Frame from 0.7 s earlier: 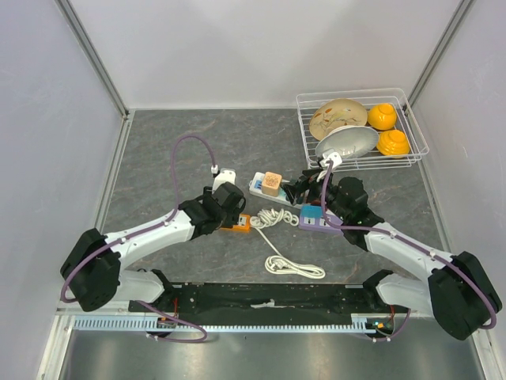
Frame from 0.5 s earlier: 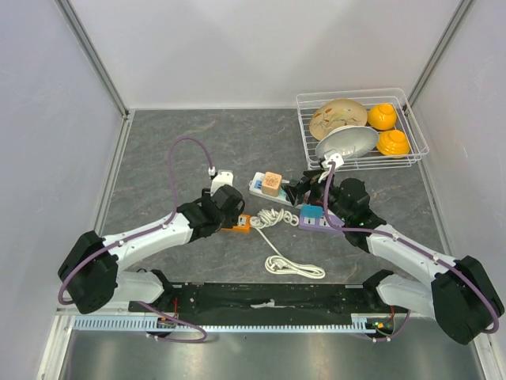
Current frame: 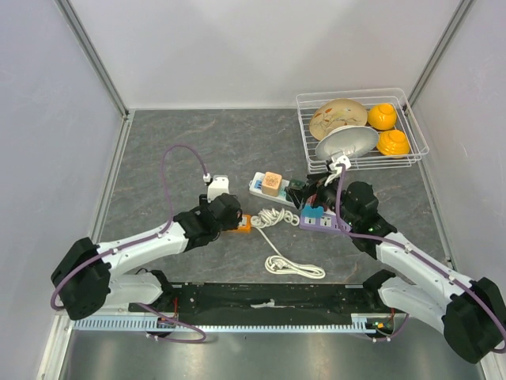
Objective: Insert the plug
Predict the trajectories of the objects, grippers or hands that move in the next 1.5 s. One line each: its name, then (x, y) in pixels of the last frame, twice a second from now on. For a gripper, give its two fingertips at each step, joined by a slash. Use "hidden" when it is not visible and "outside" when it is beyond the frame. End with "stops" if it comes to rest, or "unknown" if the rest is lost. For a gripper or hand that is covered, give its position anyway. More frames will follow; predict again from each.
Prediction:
robot's left gripper: (216, 218)/(233, 218) (207, 215)/(234, 215) (157, 184)/(185, 174) (109, 193)/(137, 182)
robot's right gripper: (286, 188)/(307, 176) (294, 186)/(317, 175) (322, 164)/(351, 163) (382, 157)/(416, 167)

